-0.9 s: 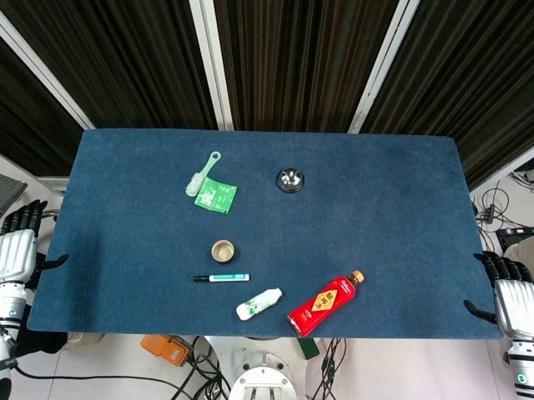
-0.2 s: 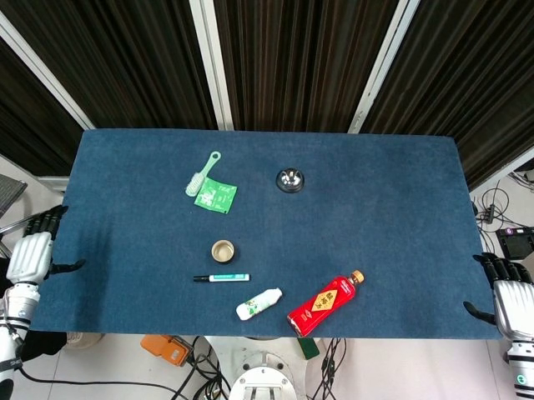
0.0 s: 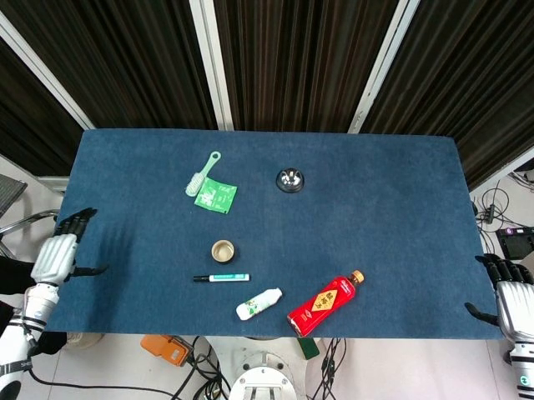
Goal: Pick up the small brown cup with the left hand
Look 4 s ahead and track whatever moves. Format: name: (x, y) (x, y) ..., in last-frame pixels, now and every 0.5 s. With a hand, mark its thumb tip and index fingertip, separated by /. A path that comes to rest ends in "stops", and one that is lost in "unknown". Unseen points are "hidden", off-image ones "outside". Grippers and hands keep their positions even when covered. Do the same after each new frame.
small brown cup: (223, 252) (223, 252) (223, 252) (223, 252) (223, 252) (223, 252) (222, 251) (217, 246) (217, 229)
left robot hand: (108, 267)/(97, 210) (171, 267)/(170, 212) (208, 277)/(214, 226) (219, 276)/(229, 233) (227, 272)/(237, 238) (225, 267)/(235, 239) (222, 267)/(233, 241) (219, 262)/(229, 237) (219, 245)/(229, 219)

